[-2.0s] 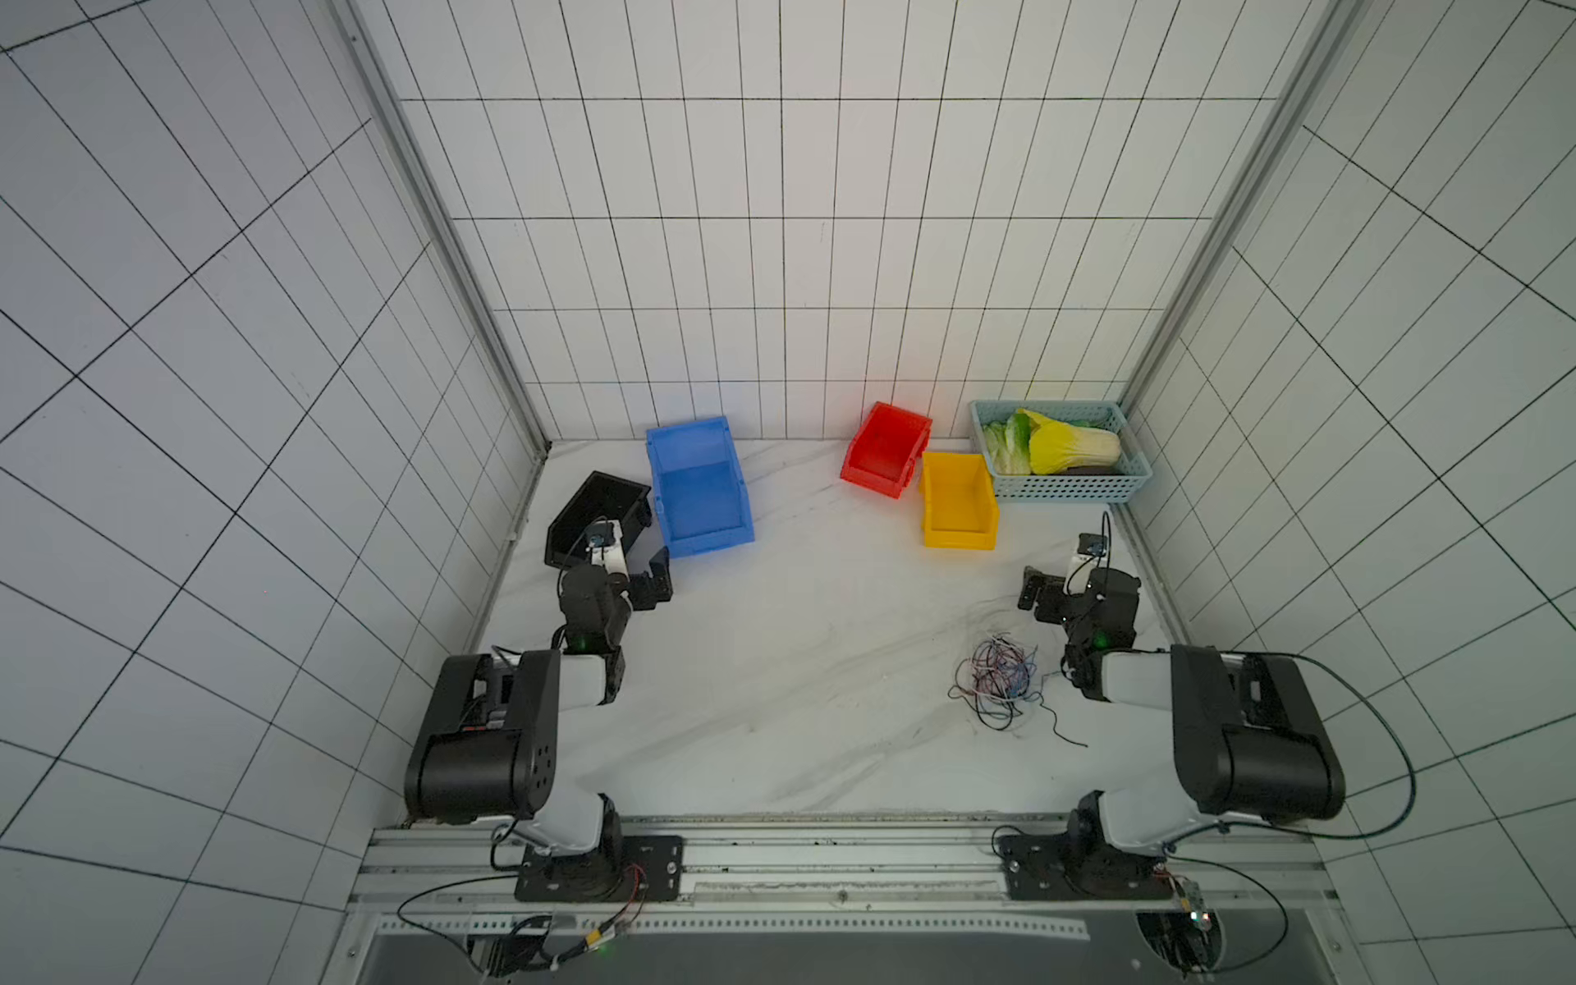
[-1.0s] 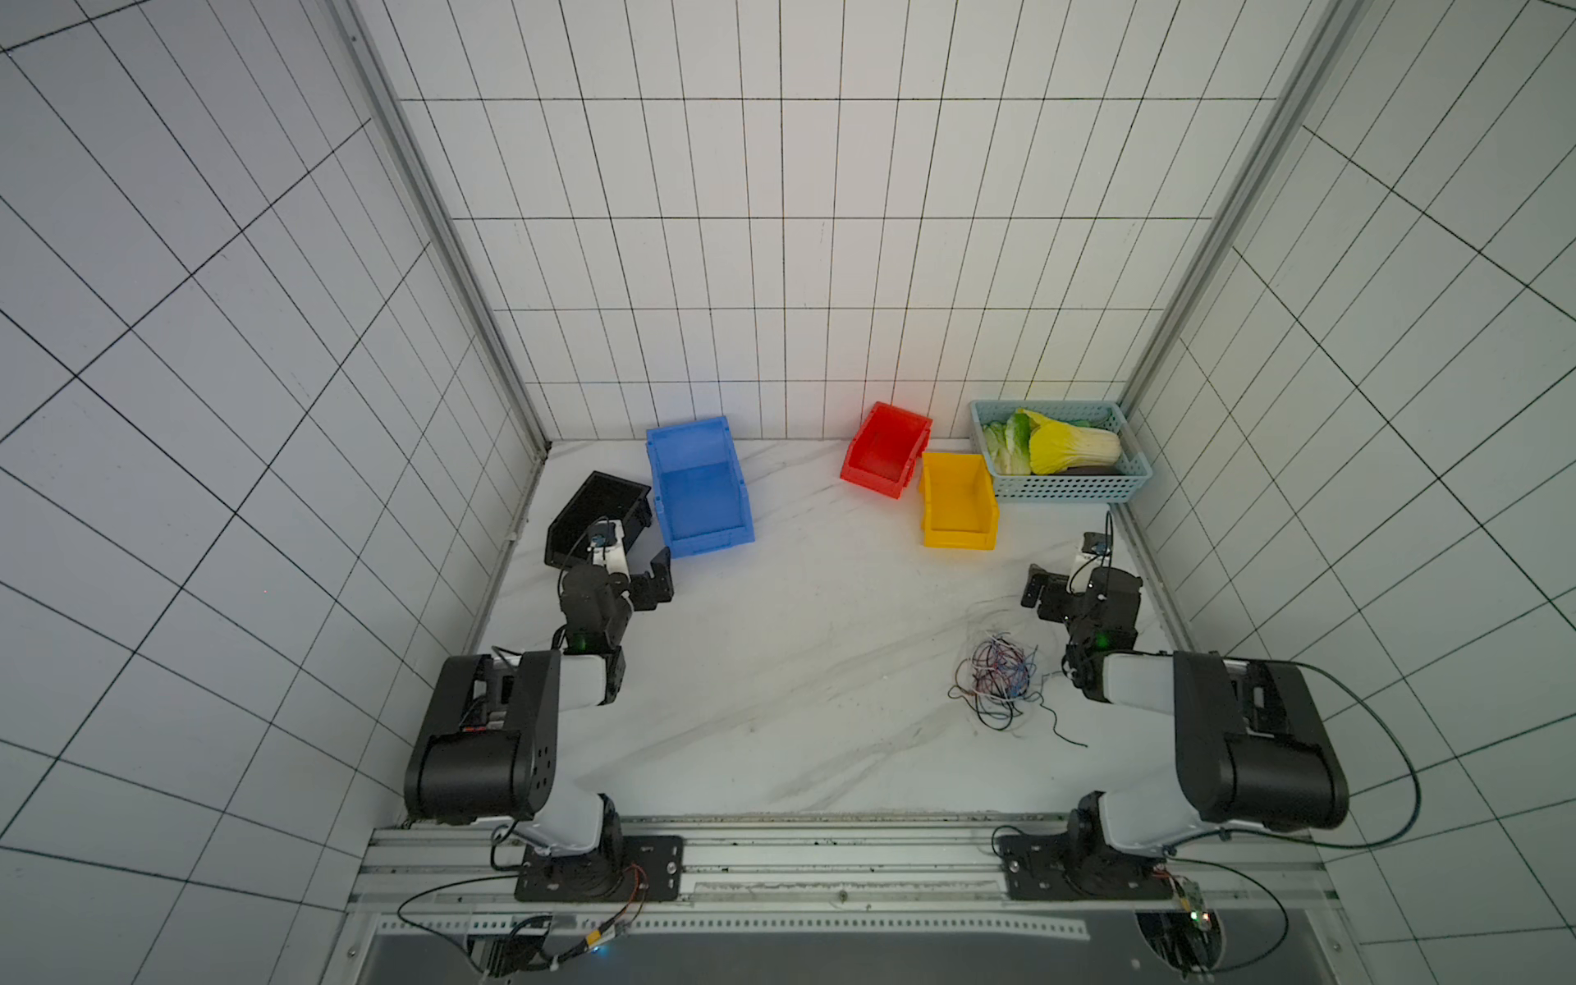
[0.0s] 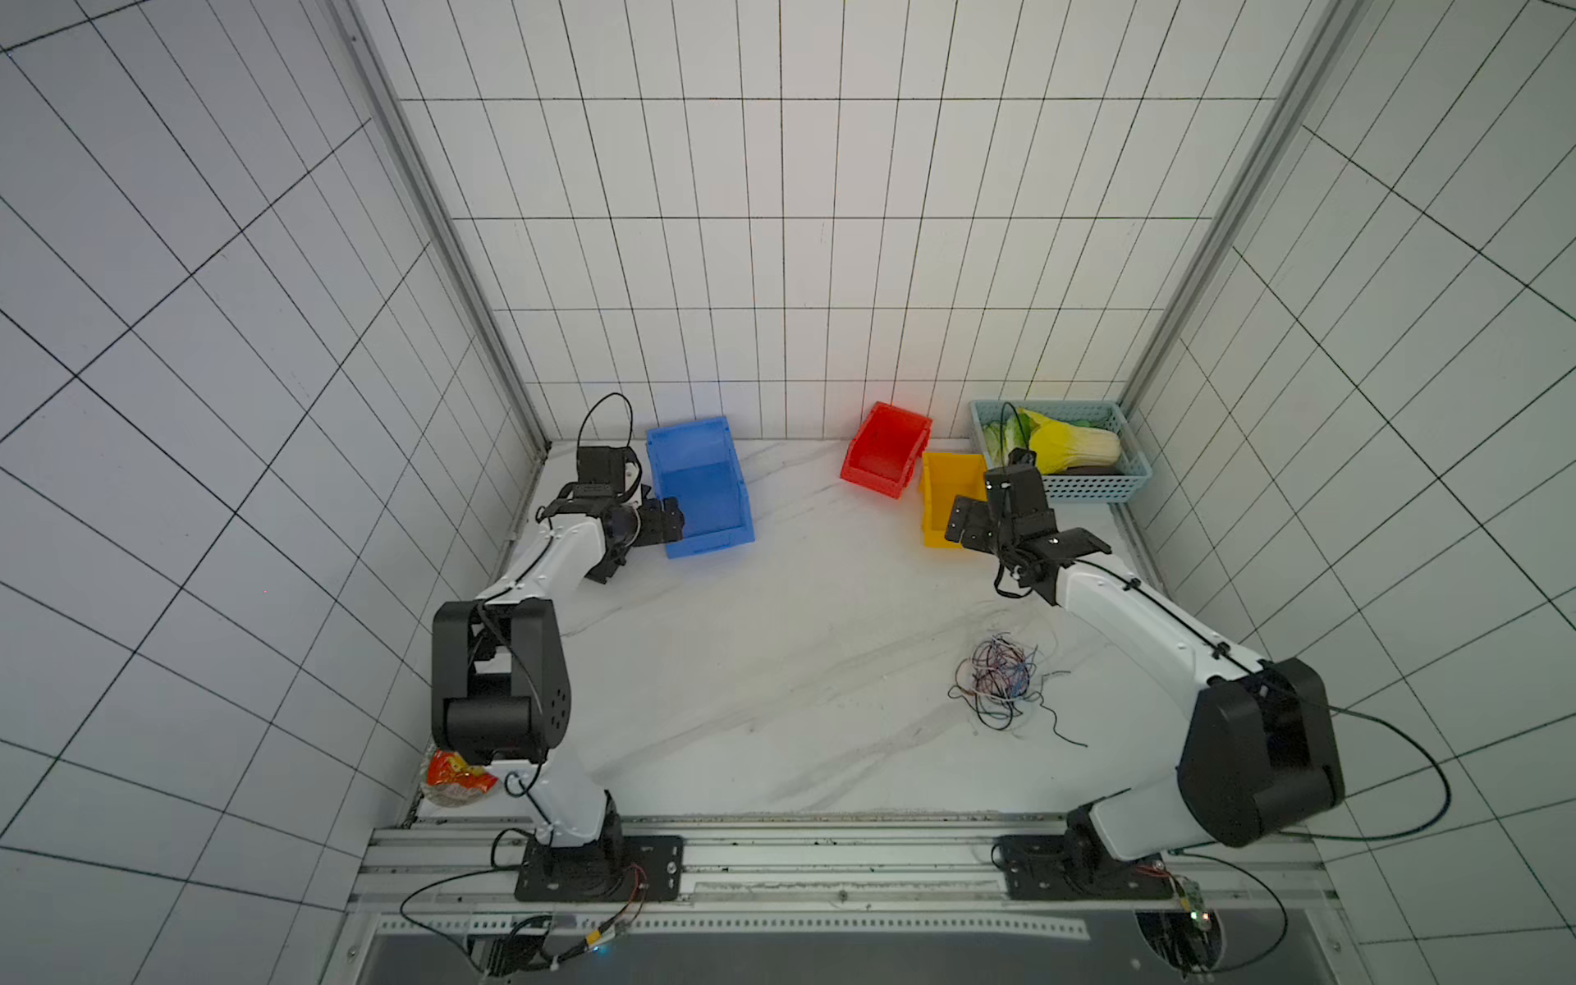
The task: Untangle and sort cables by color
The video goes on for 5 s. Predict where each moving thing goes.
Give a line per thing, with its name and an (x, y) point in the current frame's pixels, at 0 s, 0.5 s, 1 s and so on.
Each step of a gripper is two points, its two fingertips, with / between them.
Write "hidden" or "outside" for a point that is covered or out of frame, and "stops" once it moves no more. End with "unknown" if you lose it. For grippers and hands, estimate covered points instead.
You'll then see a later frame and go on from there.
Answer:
black plastic bin: (603, 532) (607, 536) (616, 553) (645, 568) (672, 579) (670, 579) (670, 579) (670, 579) (670, 579) (670, 568) (678, 548)
blue plastic bin: (699, 485) (699, 485) (693, 493) (719, 506) (746, 517) (744, 517) (744, 517) (744, 517) (744, 517) (749, 515) (761, 513)
red plastic bin: (886, 448) (886, 448) (886, 448) (886, 448) (886, 450) (886, 459) (885, 491) (874, 515) (858, 524) stops
yellow plastic bin: (958, 500) (958, 500) (958, 500) (958, 500) (958, 502) (956, 511) (961, 541) (959, 565) stops
robot's left gripper: (625, 530)/(679, 522) (627, 524)/(673, 512) (645, 534)/(664, 528) (671, 556)/(690, 552) (693, 564)/(727, 561) (674, 543)/(713, 537) (668, 541)/(708, 535) (667, 540)/(708, 535) (680, 532)/(720, 529) (694, 522)/(730, 522) (711, 508)/(746, 510)
robot's right gripper: (962, 512)/(1023, 527) (939, 520)/(1000, 523) (929, 510)/(989, 510) (918, 458)/(973, 465) (904, 454)/(951, 466) (913, 464)/(931, 468) (913, 503)/(926, 503) (896, 539)/(913, 536) (887, 543)/(919, 538) (929, 544)/(950, 547) (920, 549)/(938, 552)

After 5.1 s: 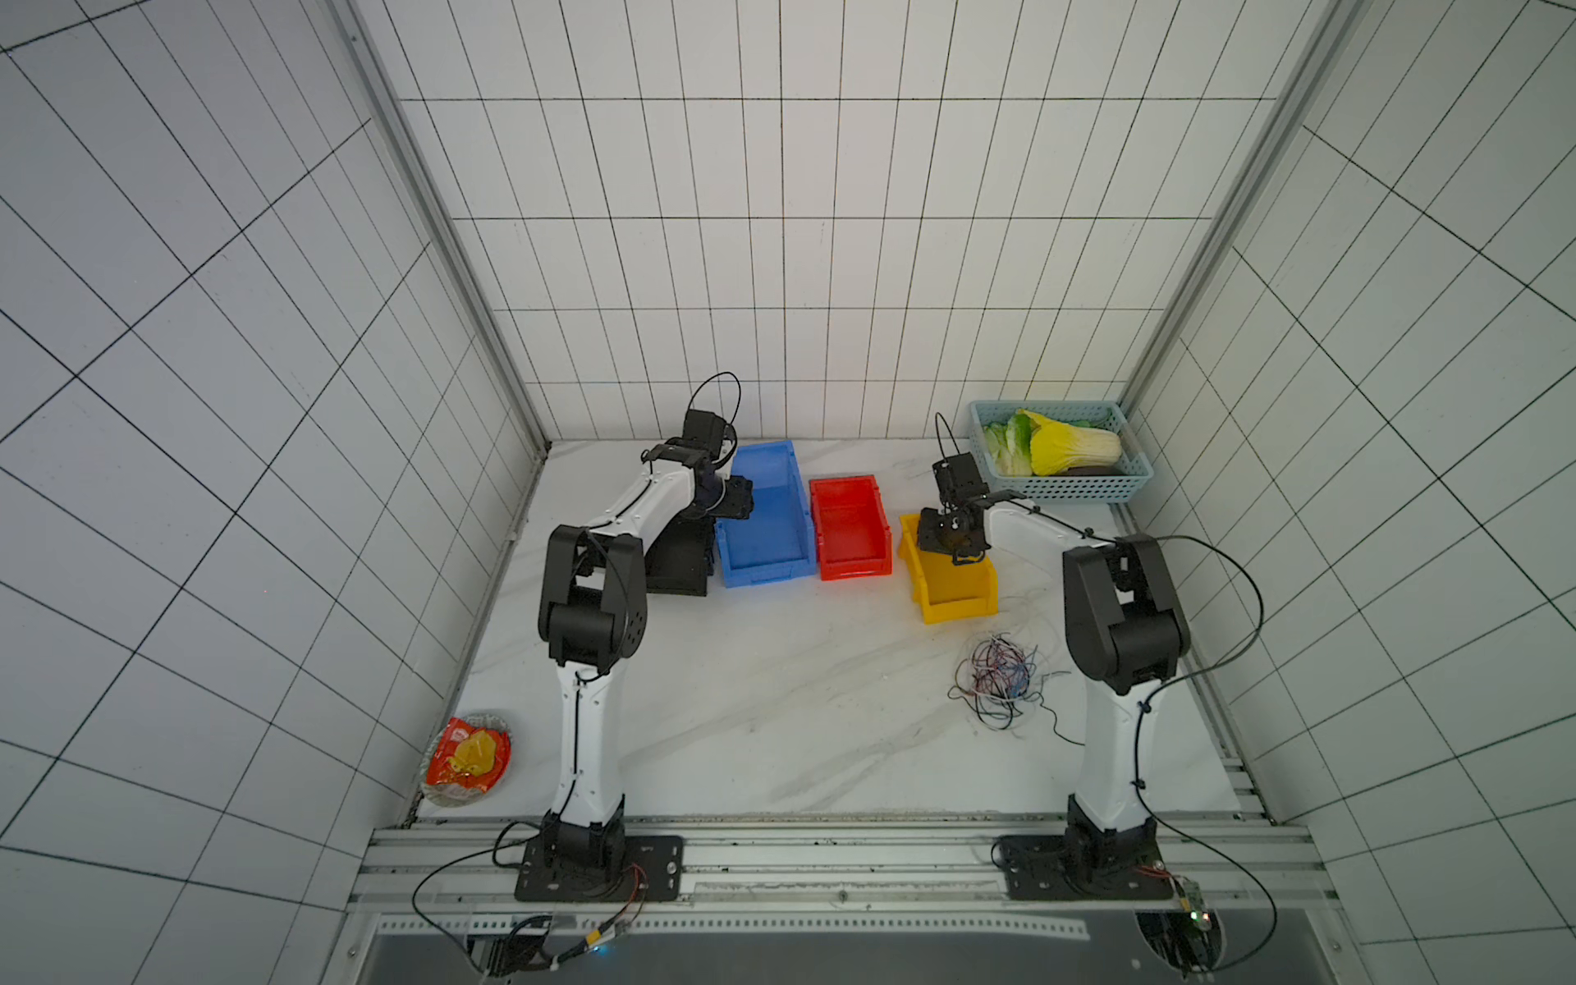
yellow plastic bin: (948, 566) (946, 537) (929, 533) stops
robot's left gripper: (715, 506)/(750, 509) (729, 505)/(763, 509) (723, 512)/(764, 514) (673, 475)/(730, 480) (666, 539)/(718, 562) (671, 573)/(719, 599) (689, 582)/(734, 613) (748, 580)/(784, 619) (823, 574)/(846, 618) (805, 586)/(827, 635) (803, 589)/(825, 638)
robot's right gripper: (927, 538)/(946, 541) (920, 510)/(938, 514) (900, 501)/(923, 504) (931, 494)/(967, 502) (977, 591)/(1020, 608) (1001, 630)/(1042, 655) (995, 647)/(1030, 666) (989, 637)/(991, 637) (1000, 615)/(1027, 624) (979, 628)/(1004, 628) (975, 603)/(977, 602)

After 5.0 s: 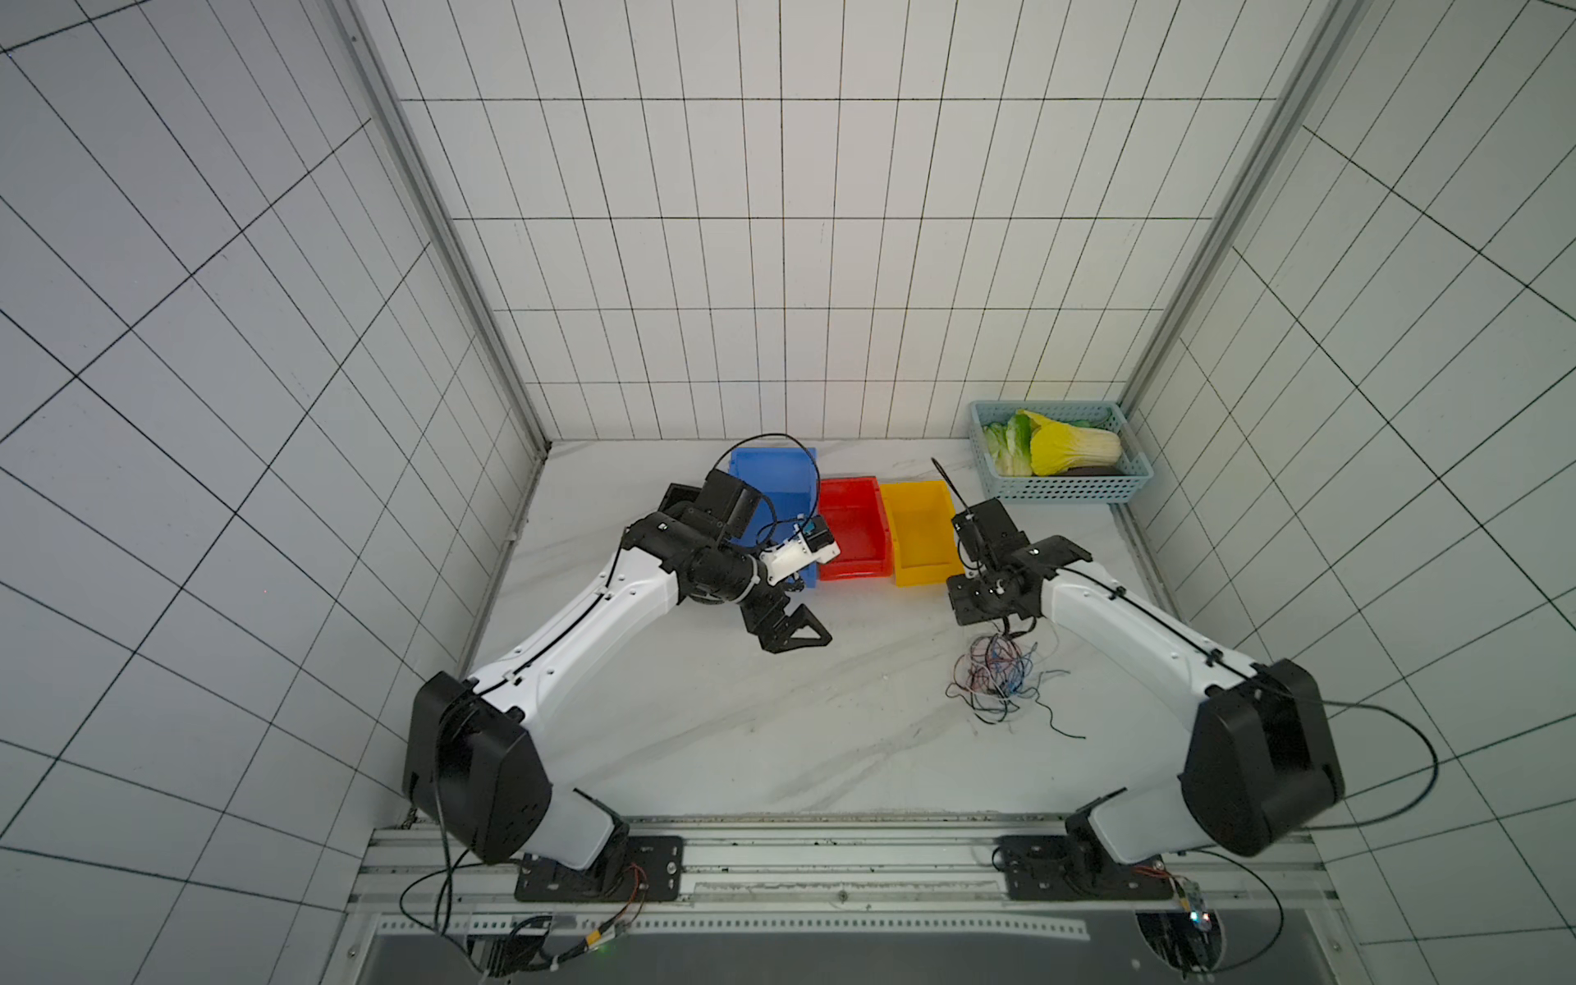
thin red cable: (992, 655) (988, 635) (982, 560) (965, 549) (911, 520) (876, 503) (853, 519) stops
robot's left gripper: (803, 589)/(825, 638) (824, 561)/(836, 615) (905, 545)/(909, 600) (895, 527)/(905, 575) (721, 497)/(759, 518) (629, 533)/(682, 530) (628, 544)/(673, 536) (638, 549)/(673, 541) (650, 562)/(669, 556) (647, 565)/(680, 553) (621, 509)/(667, 497)
robot's right gripper: (975, 603)/(977, 602) (974, 573)/(976, 572) (996, 519)/(998, 518) (980, 500)/(982, 500) (909, 471)/(910, 471) (871, 460)/(872, 460) (847, 498)/(848, 498) (823, 494)/(824, 494) (823, 492)/(824, 492) (839, 509)/(847, 508) (837, 485)/(863, 484)

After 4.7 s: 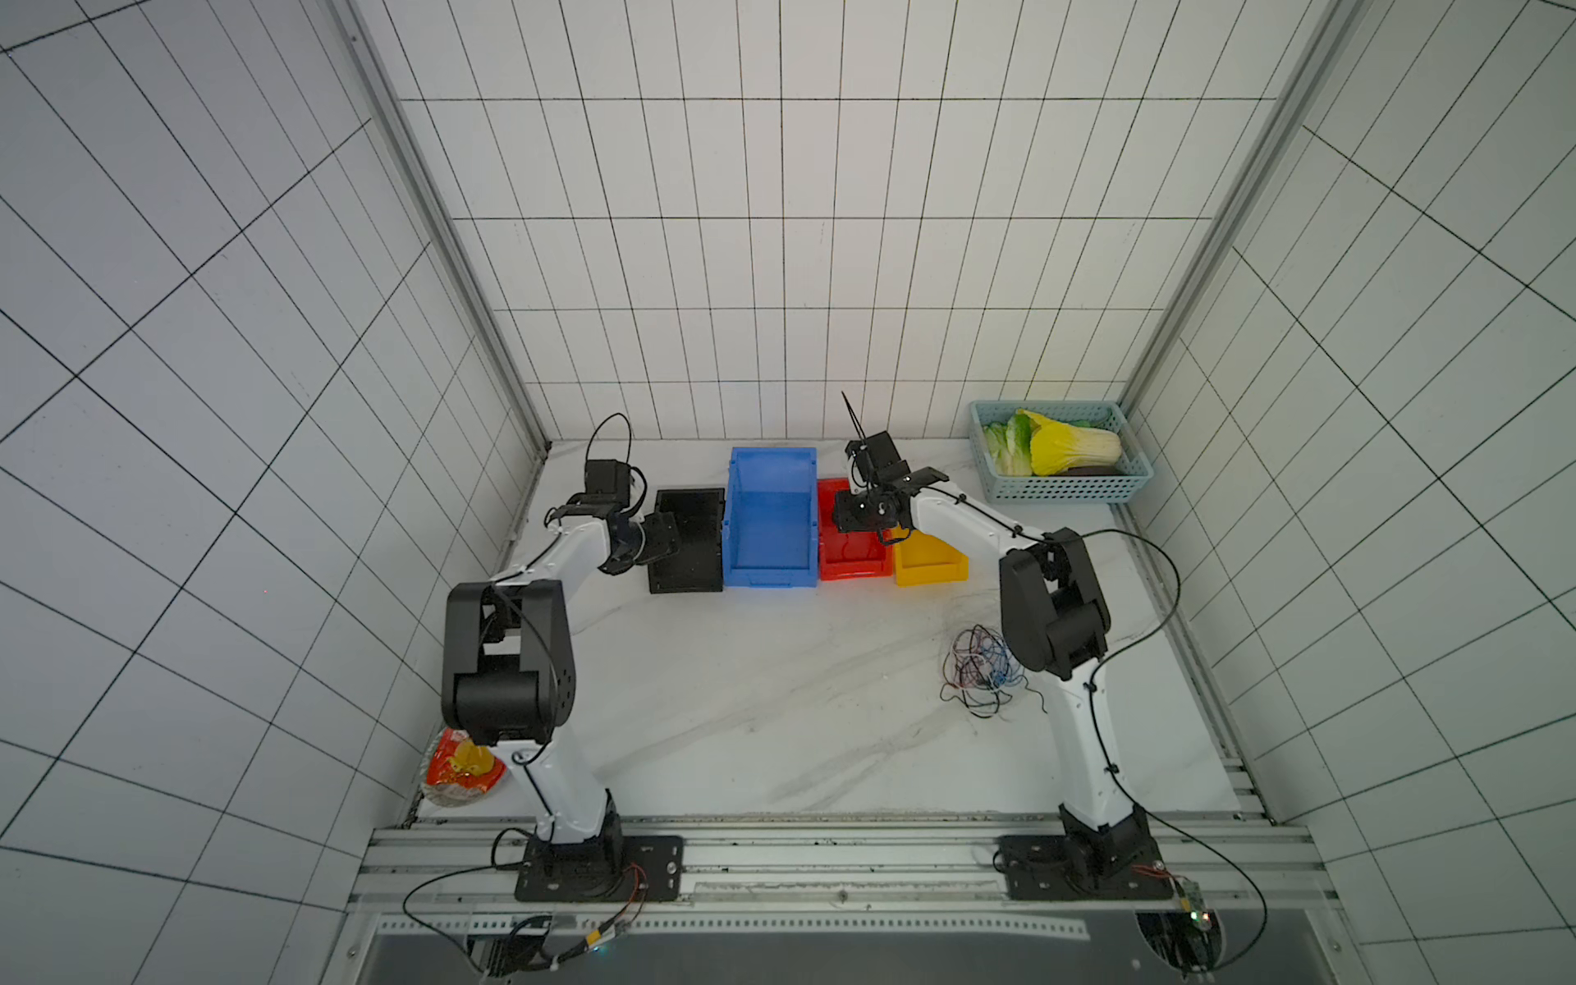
thin blue cable: (997, 662) (997, 662) (997, 662) (997, 662) (997, 659) (998, 633) (1000, 593) (969, 598) (945, 604) (961, 598) (986, 594)
thin blue cable: (995, 667) (995, 667) (995, 667) (995, 667) (995, 664) (995, 642) (995, 608) (966, 613) (939, 621) stops
thin red cable: (980, 670) (980, 670) (980, 670) (980, 670) (980, 670) (983, 655) (988, 630) (957, 635) (923, 642) (898, 649) (897, 661)
thin black cable: (990, 675) (990, 675) (990, 675) (990, 675) (990, 673) (986, 653) (980, 621) (951, 622) (921, 626) (893, 634) (884, 654)
robot's left gripper: (640, 557)/(680, 542) (625, 499)/(673, 491) (735, 546)/(771, 568) (745, 574)/(777, 600) (743, 580)/(776, 607) (792, 574)/(819, 610) (877, 547)/(899, 577) (893, 590)/(914, 620) (890, 590)/(890, 590) (834, 600)/(835, 601) (776, 652)/(777, 653)
robot's right gripper: (834, 516)/(853, 515) (865, 451)/(894, 449) (1000, 587)/(1046, 596) (1000, 628)/(1041, 649) (1007, 640)/(1009, 641) (1016, 599)/(1018, 599) (1004, 562)/(1006, 562) (965, 567)/(966, 566) (956, 568)/(957, 567) (994, 575)/(996, 575) (1095, 541)/(1097, 541)

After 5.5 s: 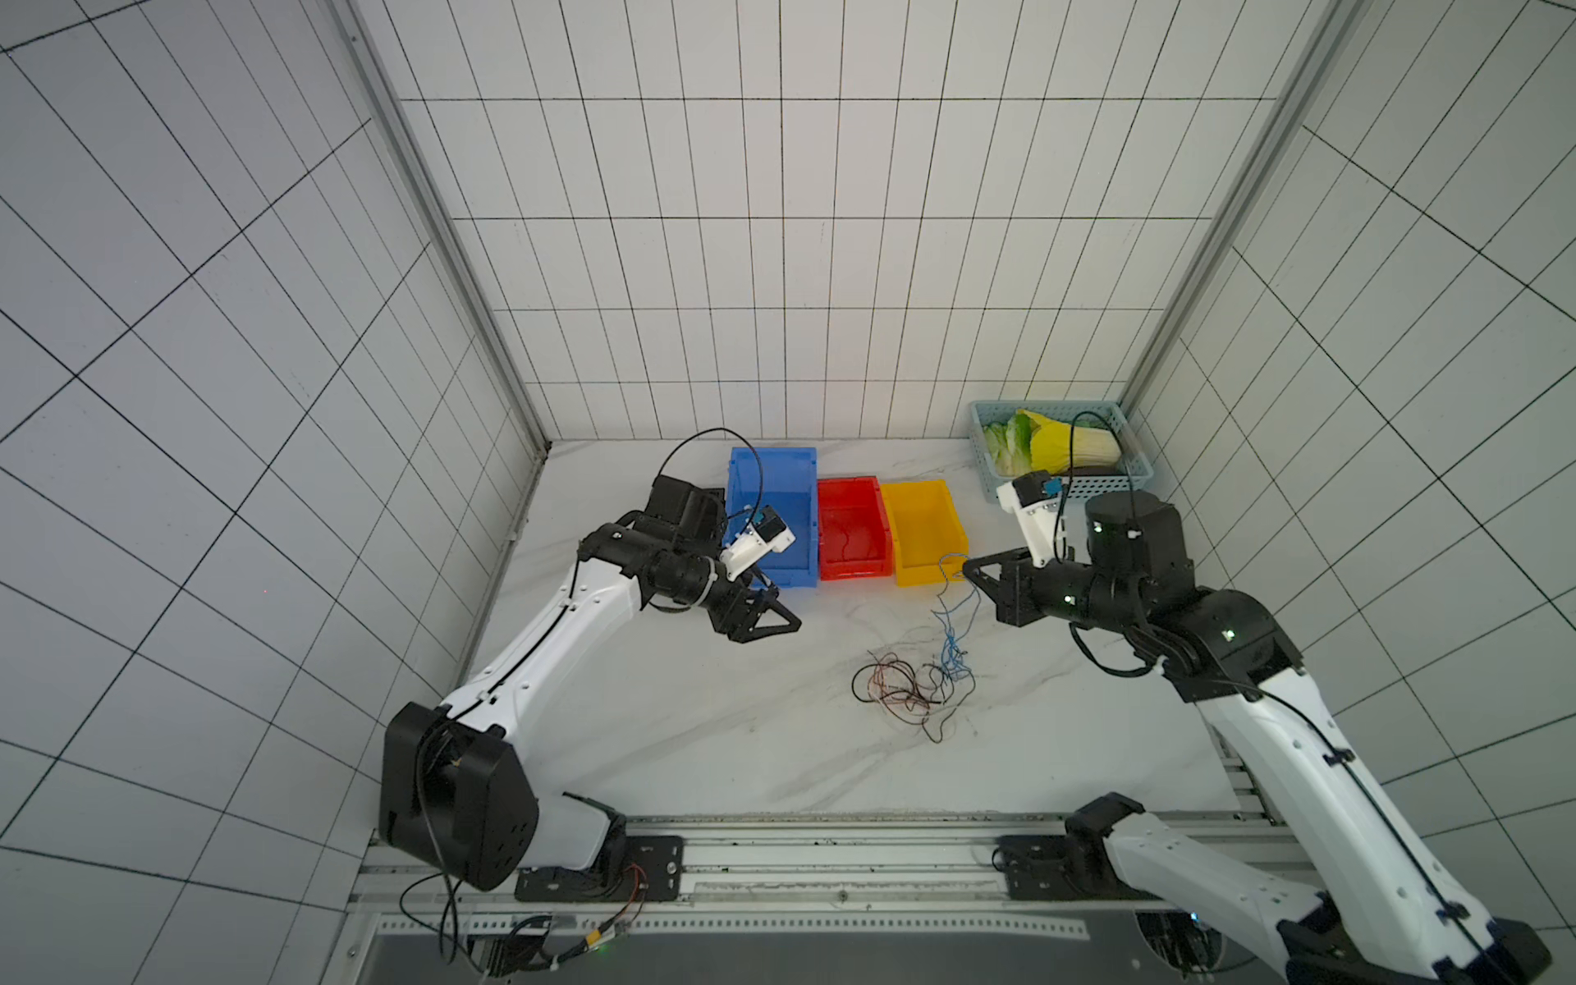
thin blue cable: (953, 621) (936, 630) (926, 635) (920, 623) (916, 605) (961, 585) (980, 547) (936, 468) (866, 421) (801, 439) (778, 489)
robot's left gripper: (779, 596)/(795, 625) (861, 557)/(873, 592) (897, 573)/(900, 586) (880, 562)/(880, 563) (877, 557)/(877, 558) (825, 478)/(826, 479) (767, 443)/(768, 444) (721, 482)/(741, 497) (668, 514)/(699, 523) (652, 540)/(685, 546) (650, 541)/(684, 547)
robot's right gripper: (964, 568)/(966, 568) (920, 575)/(922, 575) (913, 583)/(914, 582) (927, 597)/(965, 584) (912, 625)/(934, 621) (999, 551)/(1001, 551) (1015, 501)/(1017, 501) (964, 436)/(966, 436) (887, 397)/(889, 397) (809, 401)/(810, 401) (777, 434)/(779, 434)

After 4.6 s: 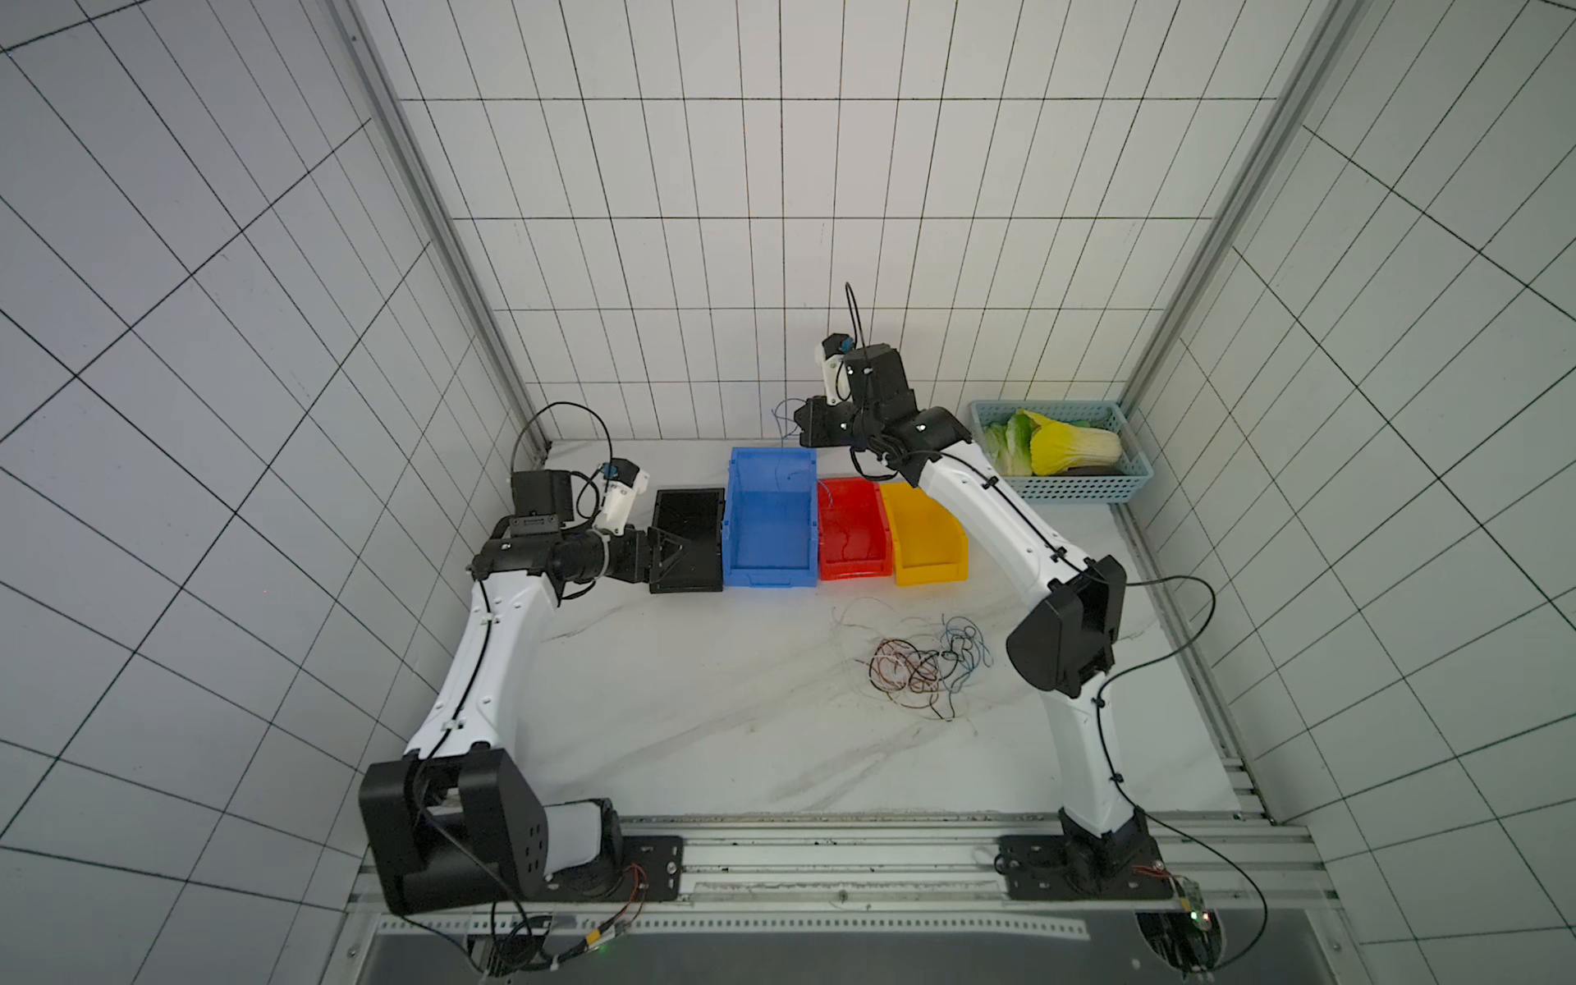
thin blue cable: (788, 446) (776, 500) (773, 517) (771, 528) stops
thin blue cable: (960, 648) (960, 648) (960, 648) (960, 648) (960, 648) (960, 648) (958, 644) (962, 618) (1032, 558) (1073, 520) (1018, 534)
robot's left gripper: (651, 541)/(684, 547) (650, 541)/(684, 548) (686, 518)/(721, 532) (736, 494)/(768, 512) (757, 503)/(786, 523) (861, 614)/(881, 645) (893, 624)/(913, 656) (877, 628)/(902, 658) (875, 623)/(900, 652) (874, 626)/(897, 657) (844, 558)/(864, 590)
robot's right gripper: (797, 414)/(798, 414) (780, 450)/(782, 450) (782, 496)/(801, 494) (847, 474)/(871, 473) (952, 581)/(999, 578) (979, 635)/(1005, 641) (978, 631)/(980, 631) (986, 580)/(988, 580) (1045, 513)/(1047, 513) (1100, 464)/(1102, 463) (1052, 457)/(1053, 456)

